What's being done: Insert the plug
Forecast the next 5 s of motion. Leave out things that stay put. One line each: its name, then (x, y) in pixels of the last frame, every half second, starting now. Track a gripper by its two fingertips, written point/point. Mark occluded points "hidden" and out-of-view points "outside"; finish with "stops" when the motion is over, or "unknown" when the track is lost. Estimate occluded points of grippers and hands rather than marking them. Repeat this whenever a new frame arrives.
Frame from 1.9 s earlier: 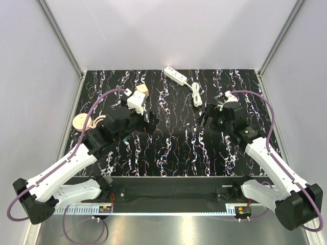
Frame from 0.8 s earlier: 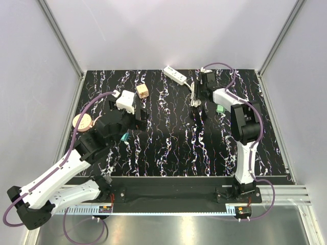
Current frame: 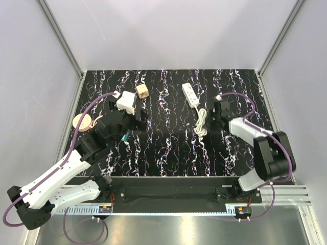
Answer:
white power strip: (191, 95) (193, 103) stops
green plug: hidden (220, 109) (220, 109) (221, 108) (222, 106) (223, 106) (222, 106) (212, 109) hidden hidden (186, 121)
robot's left gripper: (128, 108)/(148, 114) (129, 108)/(148, 115) (129, 108)/(148, 115) (129, 108)/(149, 115) (130, 109)/(149, 115) (130, 109)/(150, 116) (134, 110)/(152, 118) (147, 116)/(164, 124) (168, 115)/(183, 122) (187, 109)/(192, 111) (187, 119)/(191, 122)
robot's right gripper: (205, 127)/(205, 127) (212, 122)/(221, 126) (218, 109)/(226, 111) (218, 108)/(228, 109) (220, 101)/(231, 100) (218, 105)/(228, 102) (220, 104)/(226, 104) (211, 105)/(217, 107) (188, 106)/(193, 109) (189, 104)/(192, 108) (192, 112)/(196, 115)

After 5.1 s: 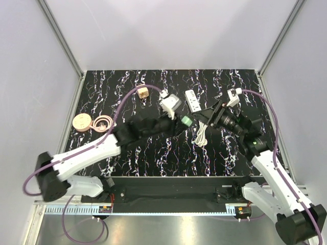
green plug: (186, 121) (177, 139) (182, 146) (182, 147) (178, 141) (177, 118) hidden (196, 97) (194, 98) stops
robot's left gripper: (184, 122)/(188, 126) (177, 140)/(178, 144) (182, 147)/(182, 151) (183, 146)/(183, 151) (178, 139)/(181, 152) (159, 120)/(172, 131) (145, 114)/(160, 122) (139, 109)/(157, 118) stops
robot's right gripper: (192, 114)/(197, 115) (191, 135)/(190, 129) (187, 146)/(184, 138) (184, 147)/(183, 144) (181, 142)/(181, 140) (180, 107)/(183, 105) (186, 92)/(190, 91) (196, 95)/(200, 95) (192, 98)/(196, 97) stops

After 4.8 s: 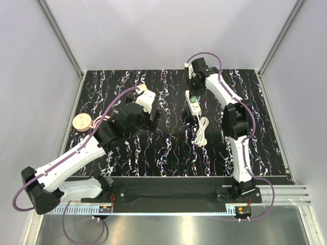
robot's right gripper: (191, 97)/(195, 96) (191, 95)/(195, 94) (191, 98)/(194, 97) (191, 99)/(194, 98) (190, 100)/(199, 98) (200, 98)/(216, 98) (235, 117)/(249, 127) (242, 127)/(253, 139) (237, 127)/(247, 140) (236, 130)/(244, 141) (239, 132)/(244, 138)

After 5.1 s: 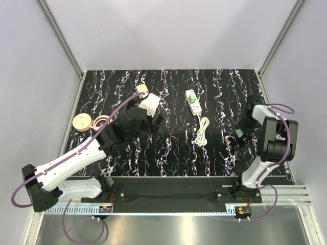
light teal plug: (240, 132) (224, 123) (193, 112) (190, 112) (187, 111) (186, 113) (184, 119) (172, 123) (176, 133) (177, 136) (180, 123)
robot's left gripper: (140, 110)/(157, 120) (146, 113)/(163, 124) (156, 109)/(170, 116) (176, 113)/(186, 119) (181, 114)/(188, 117) (182, 115)/(186, 116) (183, 117)/(186, 118) (166, 121)/(168, 122) (173, 133)/(173, 135) (174, 132)/(175, 137) (166, 129)/(173, 138)
robot's right gripper: (238, 131)/(243, 137) (223, 118)/(228, 124) (190, 109)/(193, 114) (183, 113)/(185, 119) (182, 112)/(184, 118) (182, 111)/(183, 118) (182, 112)/(185, 122) (182, 125)/(188, 124) (180, 135)/(180, 128) (180, 134)/(179, 131) (182, 123)/(183, 120)

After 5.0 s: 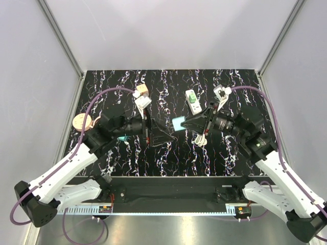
light teal plug: (179, 124) (193, 109) (198, 105) (197, 104) stops
robot's left gripper: (166, 129)/(173, 138) (142, 102)/(160, 109) (132, 106)/(151, 112) (131, 105)/(150, 110) stops
robot's right gripper: (182, 123)/(183, 120) (197, 105)/(202, 104) (199, 102)/(203, 100) (196, 102)/(200, 100) (194, 102)/(198, 100) (195, 102)/(199, 100) (195, 103)/(199, 102) (194, 103)/(198, 102) (193, 105)/(198, 104) (193, 106)/(199, 104) (191, 107)/(203, 104)

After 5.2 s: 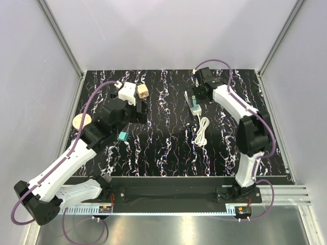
blue-teal plug: (123, 136) (123, 136) (123, 136) (123, 136) (123, 136) (126, 136) (141, 121) (144, 117) (147, 120) (154, 127) (155, 135)
robot's left gripper: (129, 104)/(148, 109) (130, 113)/(149, 116) (114, 135)/(128, 126) (120, 146)/(130, 134) (119, 143)/(128, 133) (123, 138)/(128, 133) (142, 119)/(145, 114) (143, 118)/(145, 114) (144, 121)/(148, 114) (146, 123)/(152, 127) (150, 129)/(151, 136)
robot's right gripper: (192, 107)/(207, 104) (182, 125)/(198, 124) (178, 126)/(192, 125) (179, 126)/(193, 124) (178, 127)/(192, 125) (175, 130)/(187, 129) (153, 126)/(161, 124) (137, 125)/(145, 120) (141, 123)/(145, 120) (153, 136)/(155, 132) (153, 144)/(154, 140)

